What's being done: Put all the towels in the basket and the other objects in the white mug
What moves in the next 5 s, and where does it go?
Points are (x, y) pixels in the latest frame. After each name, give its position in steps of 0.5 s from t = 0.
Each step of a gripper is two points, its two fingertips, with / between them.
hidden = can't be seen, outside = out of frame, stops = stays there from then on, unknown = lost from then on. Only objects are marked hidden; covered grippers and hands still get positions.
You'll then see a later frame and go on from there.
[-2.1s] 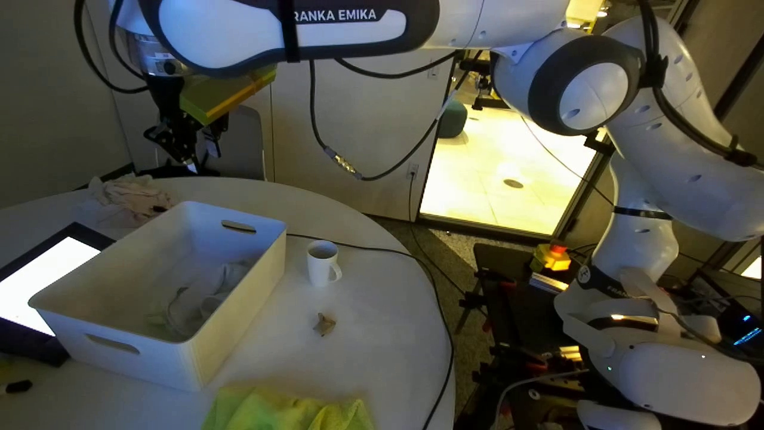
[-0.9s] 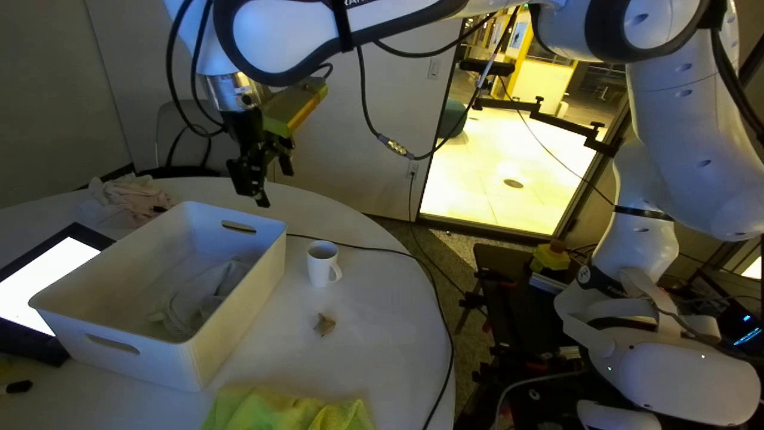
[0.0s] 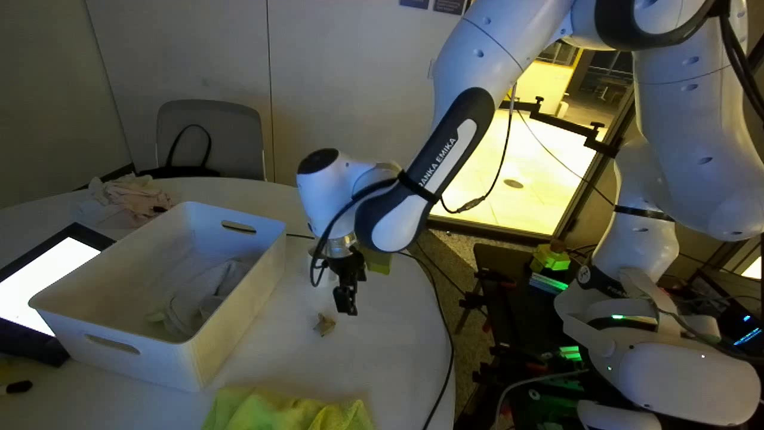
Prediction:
small brown tea bag: (325, 325) (325, 325) (325, 325) (325, 325) (325, 325) (324, 326) (324, 326) (324, 327) (325, 313) (329, 264) (327, 237)
gripper: (361, 280)/(353, 312) (357, 304)/(347, 335) (340, 308)/(325, 338) (331, 316)/(310, 343) (332, 319)/(308, 343) (331, 319)/(307, 343) (323, 325)/(309, 338) (317, 331)/(314, 334) (323, 314)/(320, 317) (322, 263)/(320, 266) (326, 237)/(323, 239)

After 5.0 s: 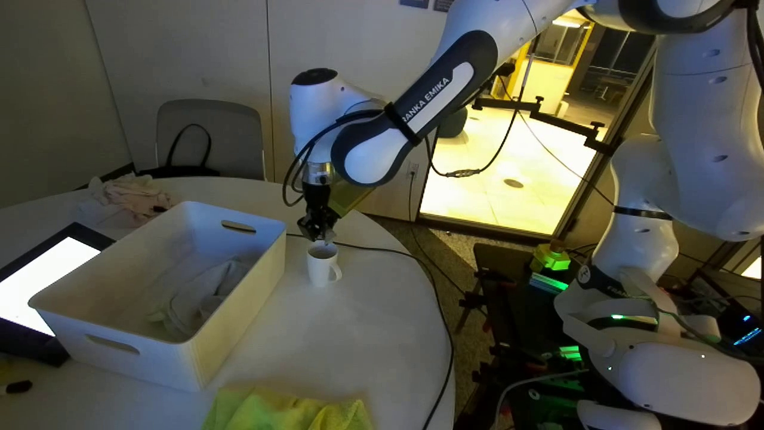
gripper: (326, 237)/(323, 239) (324, 229)/(321, 231) (322, 236)/(319, 238) (326, 246)/(323, 248) (323, 246)/(320, 248) (320, 243)/(317, 245) (318, 238)/(315, 240) (326, 233)/(310, 243) (333, 227)/(309, 247) (349, 257)/(335, 289) (356, 318)/(360, 363)

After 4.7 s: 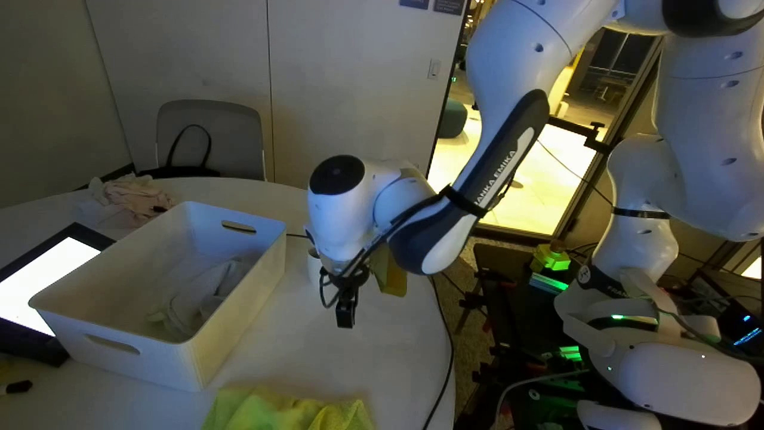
yellow towel: (286, 418) (286, 418) (286, 418) (286, 418) hidden hidden hidden hidden hidden (306, 377) (316, 345)
gripper: (354, 282)/(349, 319) (357, 358)/(370, 412) (332, 423)/outside outside outside outside outside outside outside (292, 367)/(293, 371) (318, 302)/(319, 305)

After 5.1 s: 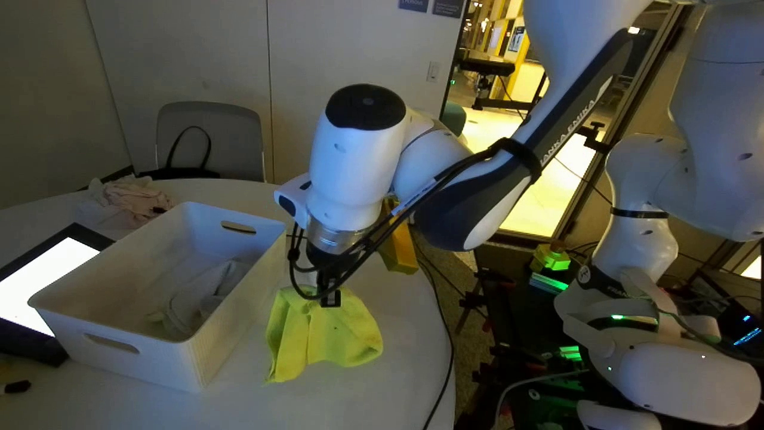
yellow towel: (320, 332) (328, 328) (338, 360) (346, 360) (345, 360) (344, 360) (343, 361) (343, 362) (345, 359) (347, 357) (356, 337)
gripper: (321, 293)/(321, 296) (329, 286)/(329, 290) (339, 326)/(340, 329) (353, 311)/(352, 325) (371, 301)/(369, 310) (367, 312)/(365, 335) (358, 320)/(357, 364) (362, 332)/(362, 360) (363, 343)/(363, 345) (362, 329)/(362, 330) (370, 288)/(370, 289)

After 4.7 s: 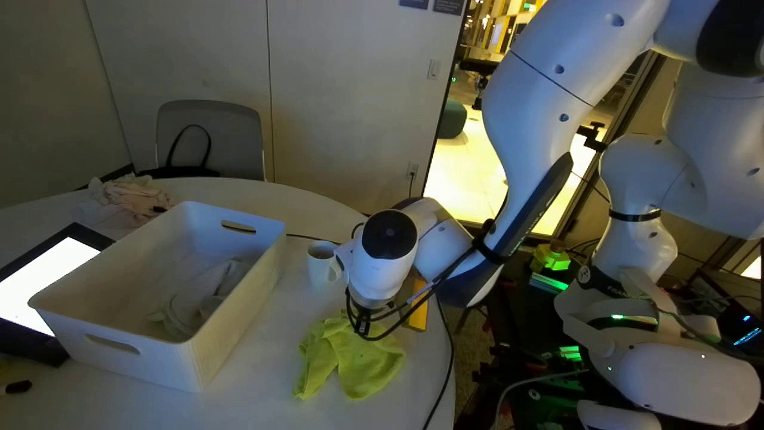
yellow towel: (347, 356) (361, 327) (374, 298) (386, 271) (375, 266) (360, 255) (344, 235) (311, 248) (269, 265) (234, 259) (209, 243)
green marker: hidden hidden hidden hidden (332, 320) (300, 332) (275, 341) (266, 343) stops
gripper: (363, 315)/(362, 316) (375, 276)/(375, 277) (385, 235)/(385, 236) (389, 207)/(388, 207) (385, 191)/(384, 192) (375, 169)/(374, 170) (354, 139)/(353, 140) (316, 154)/(315, 155) (257, 183)/(256, 184) (212, 162)/(211, 163) (169, 140)/(167, 141)

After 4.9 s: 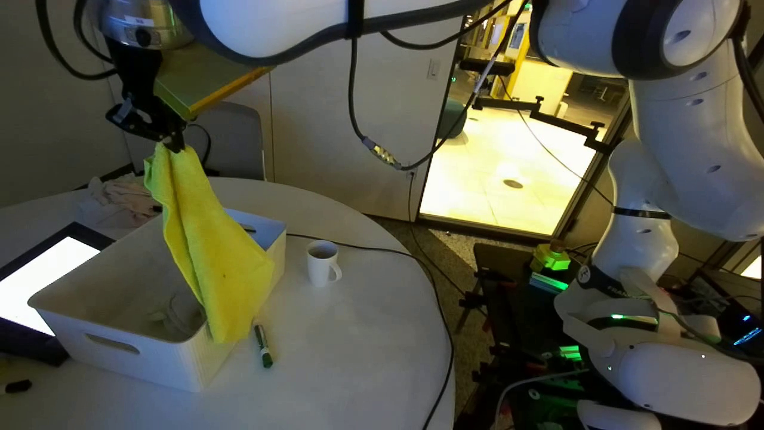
yellow towel: (211, 244) (196, 241) (181, 239) (173, 251) (189, 302) stops
gripper: (174, 143)/(173, 144) (131, 117)/(129, 117) (125, 82)/(123, 82) (176, 168)/(166, 172) (199, 176)/(166, 203) (242, 185)/(215, 224) (292, 232)/(273, 270) (325, 277)/(314, 312) (317, 297)/(305, 330) (302, 319)/(285, 354) (285, 336)/(262, 372)

